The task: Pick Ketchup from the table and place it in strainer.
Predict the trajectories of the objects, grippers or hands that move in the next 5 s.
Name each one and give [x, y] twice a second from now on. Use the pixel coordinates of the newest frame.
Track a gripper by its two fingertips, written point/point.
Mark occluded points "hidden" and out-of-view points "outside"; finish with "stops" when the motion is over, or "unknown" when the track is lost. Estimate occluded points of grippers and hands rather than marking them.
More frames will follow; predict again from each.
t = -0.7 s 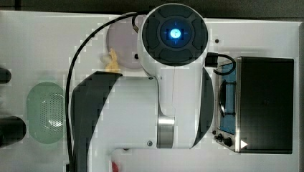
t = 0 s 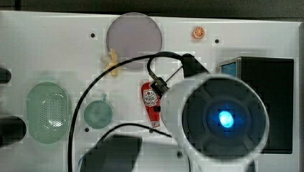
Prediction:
red ketchup bottle: [151, 103] [151, 103] [151, 103] [151, 103] [151, 103] hidden [152, 95] [140, 87] [91, 94] [50, 103] [45, 109]
gripper: [188, 118]/[162, 92] [175, 114]/[151, 99] [168, 108]/[145, 105] [166, 96]/[145, 96] [164, 103]/[144, 105] [160, 106]/[144, 108] [160, 98]/[146, 100] [155, 93]/[136, 95] [101, 94]/[81, 96] [47, 113]/[29, 114] [56, 116]/[34, 114]

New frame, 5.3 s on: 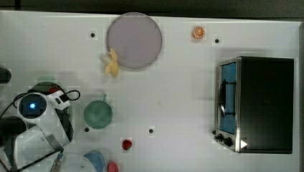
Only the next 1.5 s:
gripper: [62, 118]/[40, 114] [53, 117]/[26, 110] [66, 112]/[34, 97] [150, 94]/[128, 68]

